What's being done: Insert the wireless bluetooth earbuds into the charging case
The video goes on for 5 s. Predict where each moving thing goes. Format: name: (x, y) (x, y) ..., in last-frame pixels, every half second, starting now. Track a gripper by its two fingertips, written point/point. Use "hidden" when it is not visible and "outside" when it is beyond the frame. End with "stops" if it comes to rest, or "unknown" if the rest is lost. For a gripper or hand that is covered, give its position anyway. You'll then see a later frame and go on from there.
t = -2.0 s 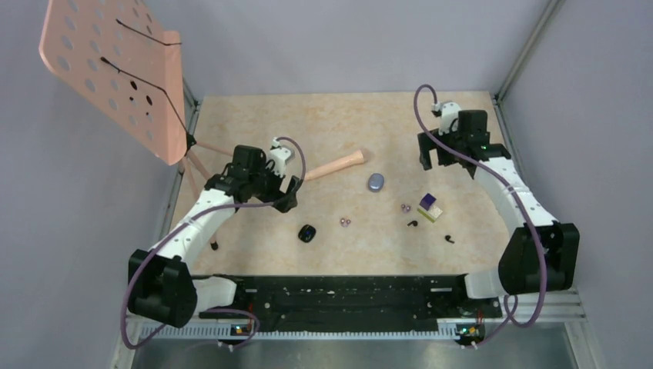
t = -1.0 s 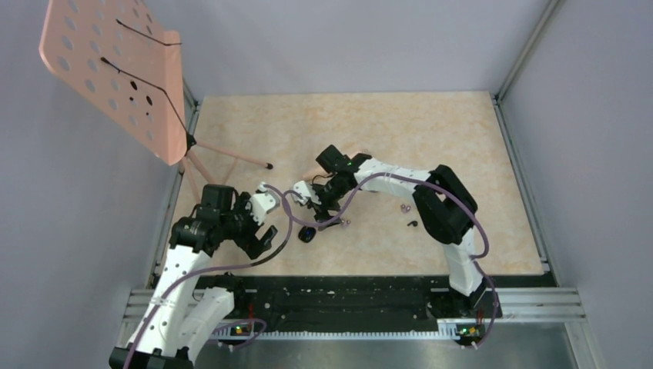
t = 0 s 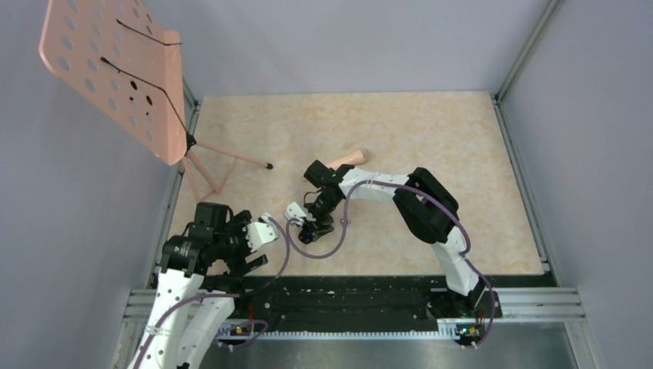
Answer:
black charging case: (307, 234) (339, 200) (363, 158) (361, 137) (355, 130) (352, 126) (350, 126) (349, 125) (349, 123) (346, 125) (346, 139)
robot's left gripper: (245, 236)/(255, 265) (273, 212)/(284, 238) (335, 146)/(343, 159) (341, 139)/(347, 146) (345, 130)/(349, 134) (349, 129)/(351, 133) (350, 126)/(351, 129) (350, 126)/(352, 129) (351, 127)/(352, 130) (350, 125)/(350, 127) (345, 139)/(345, 143)
robot's right gripper: (312, 241)/(304, 230) (343, 206)/(340, 194) (368, 158)/(372, 145) (363, 144)/(369, 131) (352, 135)/(359, 122) (351, 133)/(359, 120) (350, 134)/(357, 121) (349, 132)/(357, 120) (349, 130)/(357, 118) (345, 136)/(360, 108) (349, 152)/(355, 133)

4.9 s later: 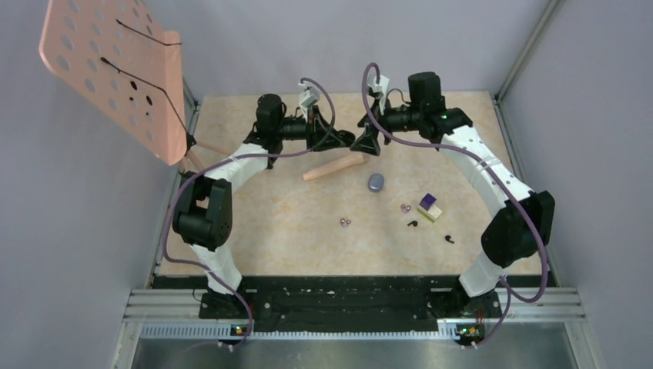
black charging case: (346, 138) (347, 149) (348, 146) (346, 140) (343, 133) (338, 131) (333, 131) (333, 132) stops
robot's left gripper: (345, 139)/(346, 143) (347, 149)/(347, 155) (344, 147)/(344, 153) (346, 148)/(346, 153) (344, 134)/(346, 137) (335, 134)/(337, 137) (334, 136)/(336, 138) (333, 137)/(335, 139) (332, 141)/(335, 144) stops
robot's right gripper: (350, 147)/(357, 126) (348, 153)/(352, 139) (351, 141)/(359, 128) (358, 125)/(369, 111) (414, 180)/(421, 174) (419, 217)/(422, 212) (441, 238)/(440, 231) (448, 237)/(446, 229) (450, 234)/(447, 227) (450, 239)/(446, 233) (450, 242)/(447, 238)

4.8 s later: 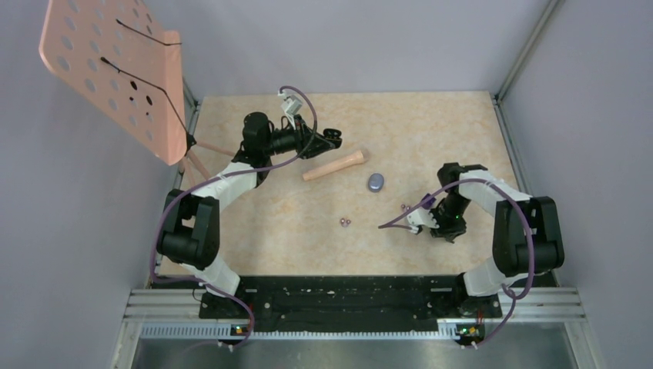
black charging case: (332, 138) (332, 137) (332, 129) (338, 121) (341, 117) (335, 120) (330, 123) stops
black earbud: (449, 240) (444, 230) (417, 170) (380, 133) (351, 111) hidden hidden hidden hidden hidden hidden
robot's left gripper: (332, 142)/(334, 145) (332, 143)/(334, 145) (333, 133)/(335, 135) (341, 123)/(344, 126) stops
robot's right gripper: (449, 240)/(446, 235) (449, 241)/(448, 239) (416, 164)/(417, 163) (367, 106)/(368, 105) (348, 110)/(349, 109) (336, 108)/(337, 106) (334, 110)/(335, 109) (334, 113)/(335, 112) (333, 119)/(337, 113) (331, 118)/(340, 105) (342, 99)/(348, 91)

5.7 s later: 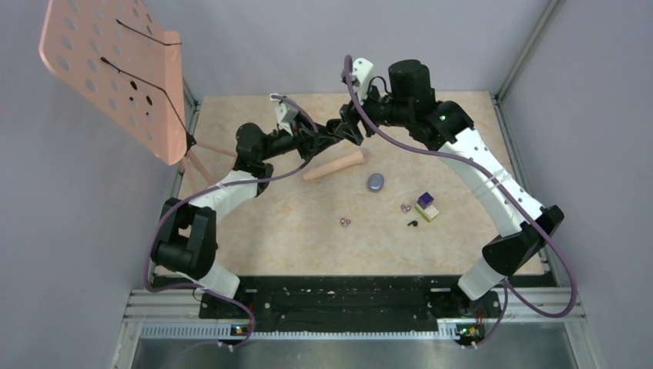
black charging case: (335, 128) (335, 129) (334, 129) (332, 130) (332, 134) (332, 133) (330, 131) (316, 123) (303, 116) (304, 120) (306, 124)
black earbud: hidden hidden hidden (334, 131) (334, 136) (334, 135) (332, 133) (318, 125) (305, 117) (307, 121) (308, 125)
robot's left gripper: (337, 132)/(339, 137) (337, 134)/(339, 139) (337, 134)/(339, 139) (332, 132)/(333, 138) (332, 139)/(332, 145) (331, 136)/(331, 143) (330, 135)/(330, 142) (316, 117)/(318, 120) (305, 121)/(308, 121) (306, 124)/(310, 125) (307, 128)/(311, 129)
robot's right gripper: (336, 130)/(347, 112) (333, 132)/(346, 116) (334, 132)/(347, 115) (360, 130)/(372, 112) (360, 137)/(369, 118) (359, 133)/(365, 118) (359, 135)/(364, 119) (362, 174)/(368, 164) (356, 205)/(358, 200) (407, 213)/(409, 203) (417, 229)/(412, 218)

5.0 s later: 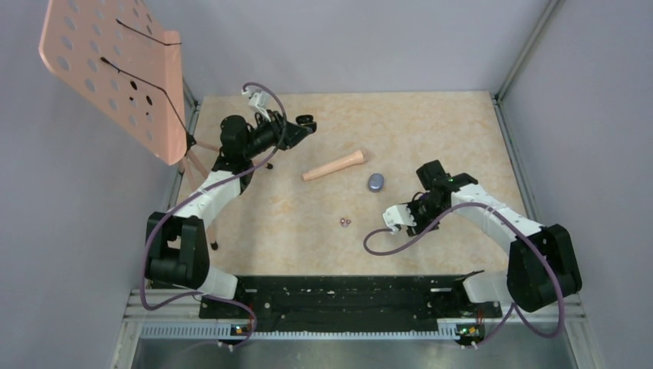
black charging case: (306, 124) (306, 126) (306, 127) (306, 127) (306, 127) (306, 129) (306, 132) (306, 133) (306, 134) (310, 138) (318, 145)
black earbud: (308, 125) (308, 127) (308, 128) (308, 128) (308, 128) (308, 130) (308, 133) (308, 134) (308, 135) (312, 139) (320, 147)
robot's left gripper: (307, 128)/(311, 129) (307, 131)/(311, 132) (308, 132)/(312, 133) (308, 132)/(311, 133) (308, 132)/(311, 133) (308, 133)/(312, 134) (308, 137)/(311, 138) (307, 138)/(311, 139) (307, 138)/(311, 139) (307, 138)/(311, 139) (310, 146)/(314, 148)
robot's right gripper: (417, 230)/(412, 218) (419, 229)/(414, 221) (417, 224)/(415, 221) (422, 233)/(421, 228) (411, 214)/(411, 207) (427, 233)/(426, 228) (427, 233)/(424, 225) (424, 232)/(422, 225) (422, 233)/(419, 225) (420, 231)/(418, 227) (414, 220)/(414, 217)

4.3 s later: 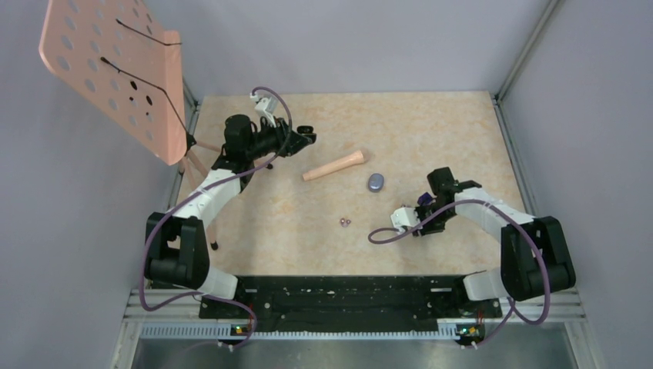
black charging case: (306, 135) (314, 142) (322, 149) (319, 154) (315, 159) (311, 162) (306, 161) (307, 162) (308, 163) (333, 152) (339, 139)
black earbud: (308, 136) (316, 143) (324, 151) (321, 156) (317, 161) (313, 164) (308, 163) (309, 164) (310, 165) (335, 154) hidden
black earbud: hidden hidden (397, 188) (392, 193) (386, 198) (383, 201) (384, 202) (384, 202) (385, 203) hidden hidden
robot's left gripper: (307, 139)/(311, 140) (307, 139)/(311, 140) (322, 153)/(325, 157) (334, 164)/(336, 170) (315, 165)/(318, 170) (311, 167)/(314, 171) (305, 166)/(309, 170) (304, 167)/(308, 171) (305, 167)/(309, 171) (334, 156)/(337, 161) (342, 138)/(344, 143)
robot's right gripper: (421, 233)/(419, 226) (419, 234)/(418, 231) (401, 190)/(401, 188) (382, 189)/(382, 188) (381, 190)/(386, 185) (381, 195)/(387, 191) (380, 200)/(384, 197) (378, 202)/(383, 199) (382, 200)/(383, 199) (379, 132)/(379, 131) (353, 127)/(354, 126)

